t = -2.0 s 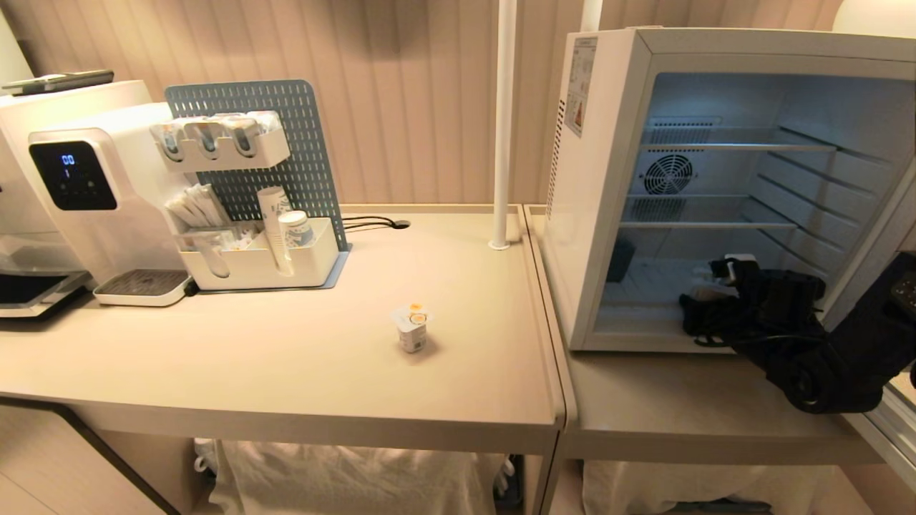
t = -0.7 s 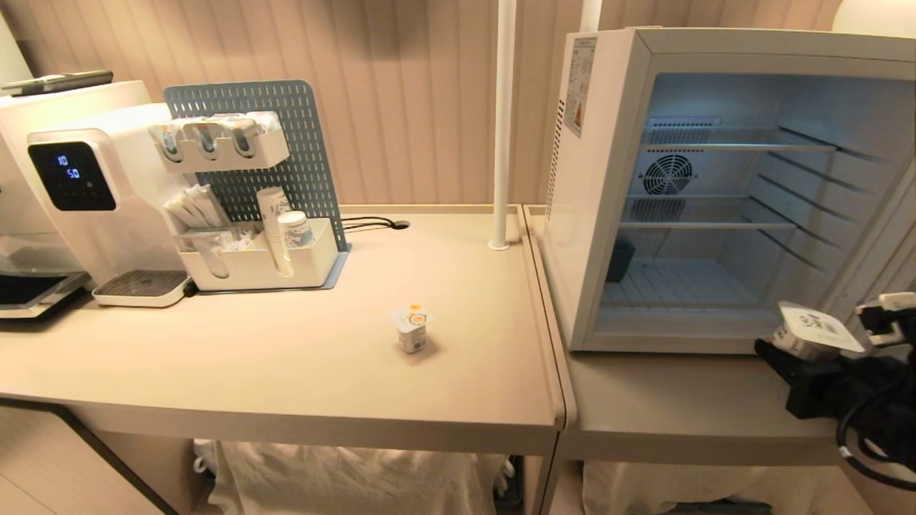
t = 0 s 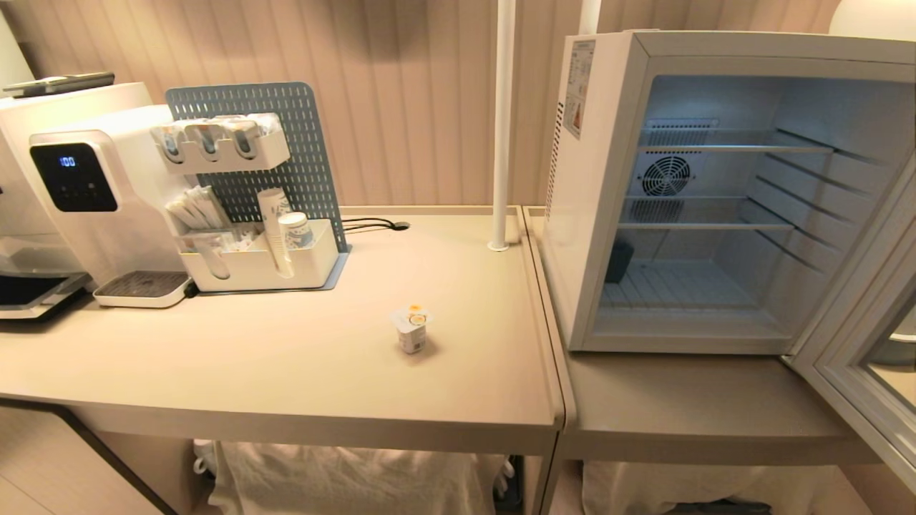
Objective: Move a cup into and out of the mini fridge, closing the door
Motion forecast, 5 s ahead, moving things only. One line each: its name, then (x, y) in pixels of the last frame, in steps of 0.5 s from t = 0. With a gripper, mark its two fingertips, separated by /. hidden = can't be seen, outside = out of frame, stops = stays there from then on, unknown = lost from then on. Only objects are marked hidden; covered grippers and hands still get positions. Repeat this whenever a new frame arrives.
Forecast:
glass mini fridge door: (884, 326) (884, 326) (884, 326) (887, 329) (898, 343) (909, 355) hidden hidden hidden hidden hidden

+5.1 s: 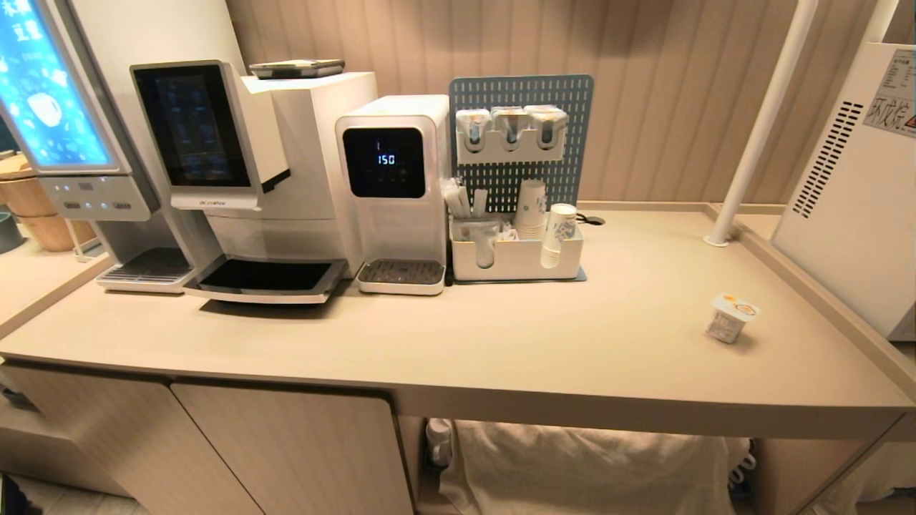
white yogurt cup: hidden (739, 355) (705, 343) (654, 324) (603, 306) stops
robot's right gripper: outside (724, 396)/(745, 386) (611, 349)/(629, 342) (579, 333)/(596, 327) (575, 328)/(591, 323) (577, 330)/(593, 325) (591, 353)/(607, 346) (583, 345)/(597, 337) (573, 345)/(587, 337) (572, 346)/(590, 335) (576, 348)/(596, 335)

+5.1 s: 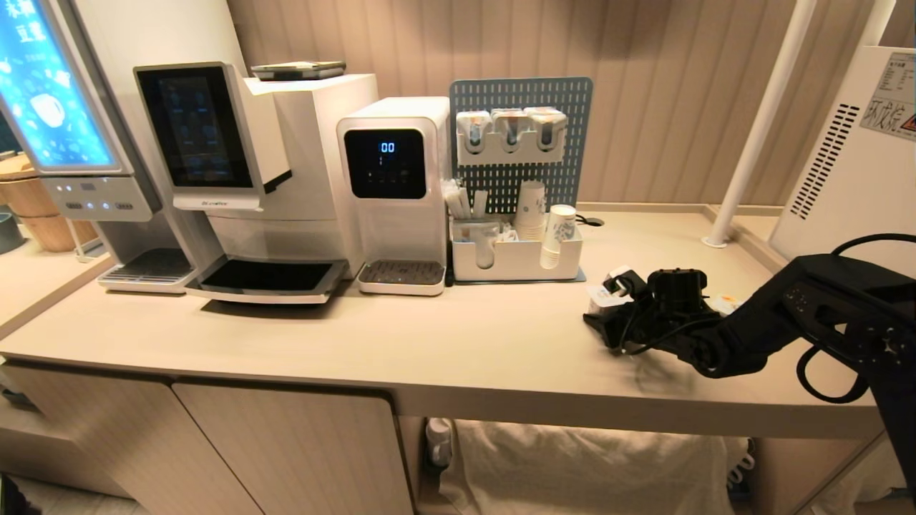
white yogurt cup: (608, 306) (608, 306) (608, 306) (608, 306) (608, 306) (608, 306) (608, 306) (608, 306) (588, 307) (556, 308) (501, 310)
robot's right gripper: (578, 349)/(598, 336) (592, 363)/(616, 348) (629, 373)/(651, 361) (723, 373)/(725, 372) (883, 452)/(885, 451) outside outside outside outside stops

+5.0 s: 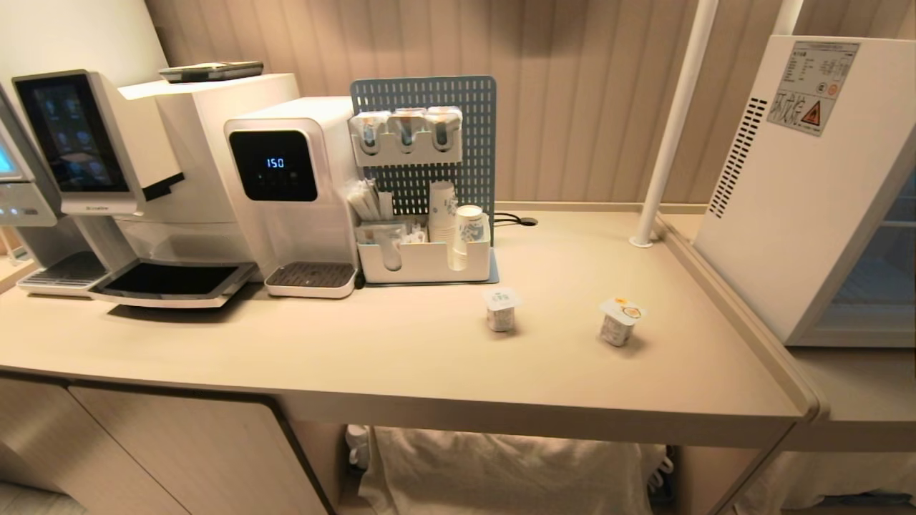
white yogurt cup: (501, 310) (446, 313) (404, 313) (368, 313) (355, 303) (363, 284) (348, 278) (305, 279) (262, 280) (230, 280) (199, 280)
glass mini fridge door: hidden hidden hidden (890, 340) (887, 325) (878, 293) (863, 279) (840, 275) (816, 272) (793, 273) (770, 274)

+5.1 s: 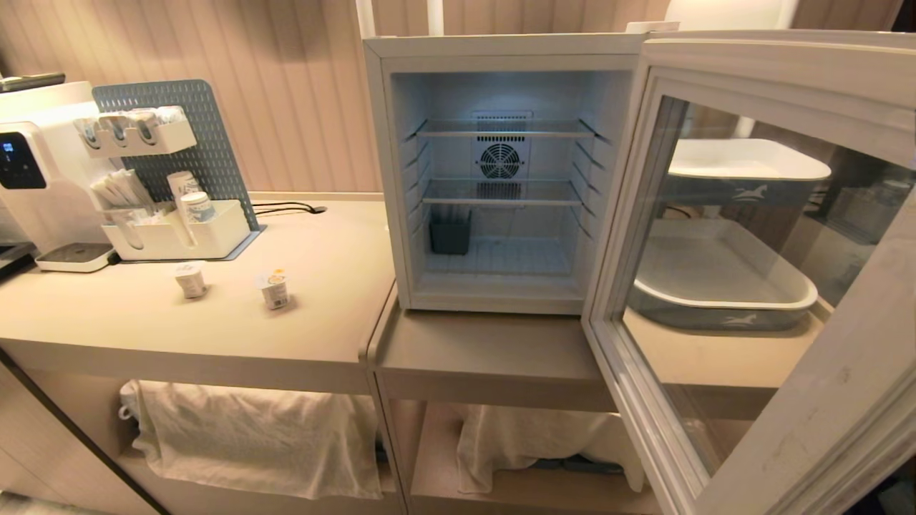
glass mini fridge door: (764, 275) (764, 275) (764, 275) (764, 275) (764, 275) (764, 275) (763, 275) (747, 273) (729, 272) (570, 246) (499, 202)
robot's right gripper: outside outside outside (864, 401)/(864, 399) outside outside outside (845, 306)/(844, 306) (735, 251)/(735, 251) (592, 230)/(593, 230) (532, 185)/(533, 185)

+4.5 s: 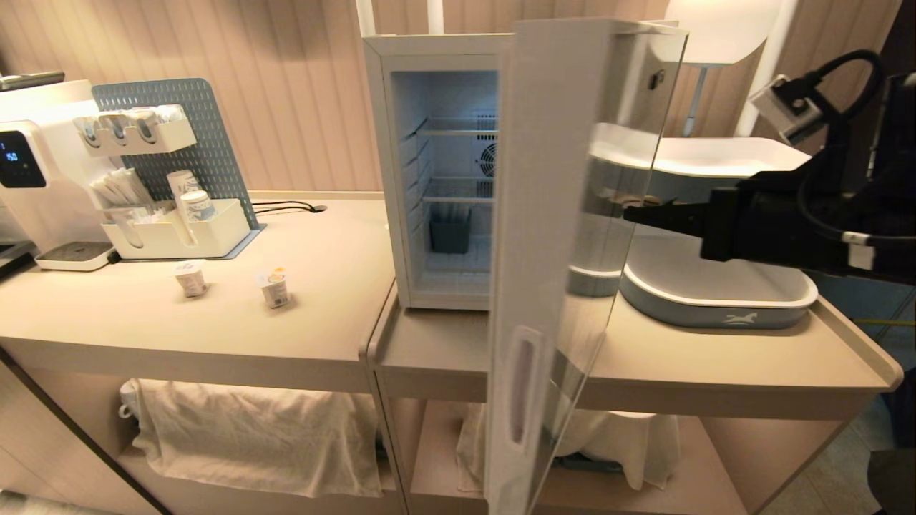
white yogurt cup: (190, 280) (190, 280) (190, 280) (190, 280) (190, 280) (190, 280) (190, 280) (190, 280) (190, 280) (194, 280) (214, 278)
glass mini fridge door: (575, 249) (499, 202) (506, 191) (510, 186) (510, 186) (510, 186) (510, 186) (510, 186) (510, 186) (515, 186) (543, 185)
robot's right gripper: (600, 230)/(601, 230) (534, 184)/(535, 184) (506, 211)/(507, 211) (559, 192)/(561, 192) outside outside outside outside outside outside outside

